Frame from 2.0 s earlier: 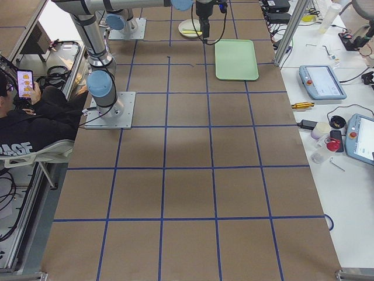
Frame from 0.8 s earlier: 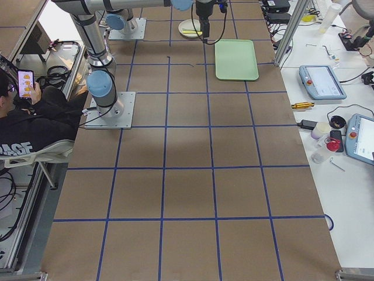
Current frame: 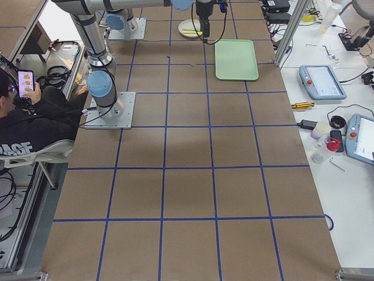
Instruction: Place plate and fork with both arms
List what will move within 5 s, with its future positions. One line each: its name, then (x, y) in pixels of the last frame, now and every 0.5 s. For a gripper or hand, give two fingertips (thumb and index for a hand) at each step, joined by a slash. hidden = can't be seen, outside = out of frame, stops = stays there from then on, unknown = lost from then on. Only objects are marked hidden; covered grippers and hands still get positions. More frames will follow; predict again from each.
white round plate: (191, 29) (191, 29) (191, 29) (191, 29) (191, 29) (191, 29) (197, 31) (213, 35) (228, 40) (236, 47) (238, 55)
yellow plastic fork: (192, 32) (192, 32) (192, 32) (192, 32) (192, 32) (192, 32) (198, 34) (213, 40) (228, 45) (235, 52) (238, 60)
pale green spoon: (191, 29) (191, 29) (191, 29) (191, 29) (191, 29) (191, 29) (197, 31) (212, 37) (227, 42) (234, 49) (236, 57)
robot's left gripper: outside outside/(196, 0) (196, 7)/(197, 14) (190, 16)/(191, 22) (188, 19)/(189, 24) (188, 22)/(189, 23) (192, 22)/(192, 22) (205, 17)/(205, 17) (225, 28)/(225, 29) (234, 42)/(234, 42) (234, 43)/(235, 45)

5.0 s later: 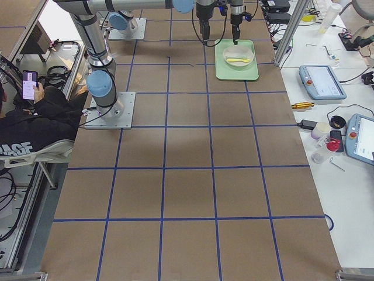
person's right hand: (33, 87)/(39, 83) (32, 89)/(38, 83) (30, 90)/(38, 83) (29, 91)/(37, 83) (29, 91)/(37, 83) (28, 91)/(37, 83) (28, 90)/(37, 83) (28, 90)/(37, 83) (28, 91)/(37, 83) (30, 85)/(37, 77) (32, 74)/(38, 66)
robot's left gripper: (234, 42)/(235, 44) (223, 13)/(225, 19) outside outside/(196, 3) outside/(197, 5) stops
robot's right gripper: (202, 34)/(205, 45) (202, 34)/(205, 45) (203, 34)/(205, 45) (210, 33)/(212, 44) (233, 36)/(234, 46) (236, 48)/(236, 58) (236, 55)/(236, 61) (237, 58)/(237, 62) stops

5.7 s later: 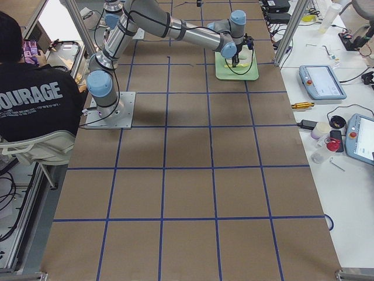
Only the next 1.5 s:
person's right hand: (36, 56)/(39, 50) (34, 50)/(38, 44) (32, 44)/(38, 39) (31, 37)/(37, 33)
robot's right gripper: (234, 65)/(234, 67) (232, 70)/(233, 73) (230, 55)/(233, 64) (215, 34)/(217, 45)

